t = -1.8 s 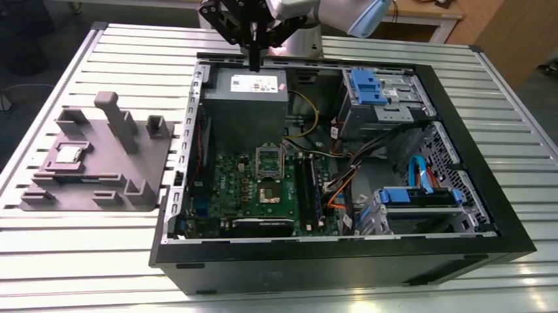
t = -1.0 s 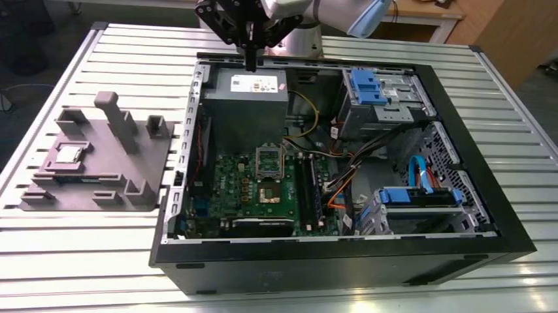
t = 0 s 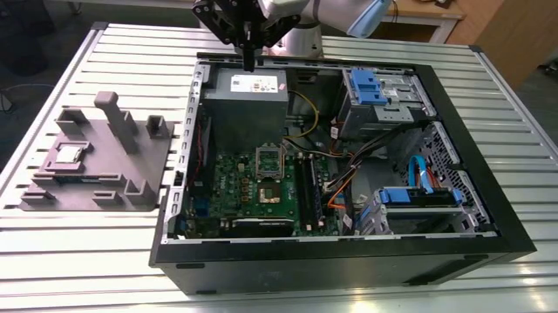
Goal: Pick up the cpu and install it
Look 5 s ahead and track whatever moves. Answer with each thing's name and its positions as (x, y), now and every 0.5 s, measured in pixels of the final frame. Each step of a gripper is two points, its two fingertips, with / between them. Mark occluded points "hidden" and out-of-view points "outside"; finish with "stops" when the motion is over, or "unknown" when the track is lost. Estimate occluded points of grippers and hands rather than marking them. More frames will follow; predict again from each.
gripper: (251, 70)/(250, 70) (250, 70)/(250, 70) (249, 70)/(249, 70) (248, 70)/(248, 70) (246, 70)/(246, 70) (245, 70)/(245, 70) (238, 70)/(238, 70) stops

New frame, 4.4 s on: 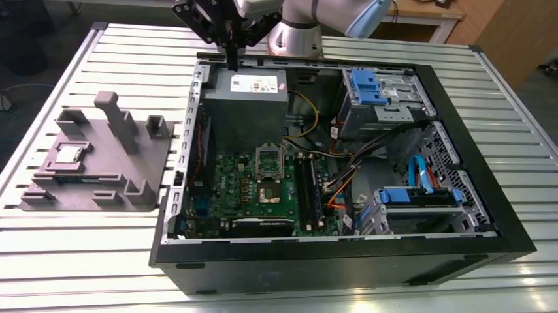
gripper: (235, 70)/(235, 70) (234, 70)/(234, 70) (233, 70)/(233, 70) (233, 70)/(232, 70) (232, 70)/(232, 70) (231, 70)/(231, 70) (230, 70)/(230, 70) (221, 70)/(221, 70) stops

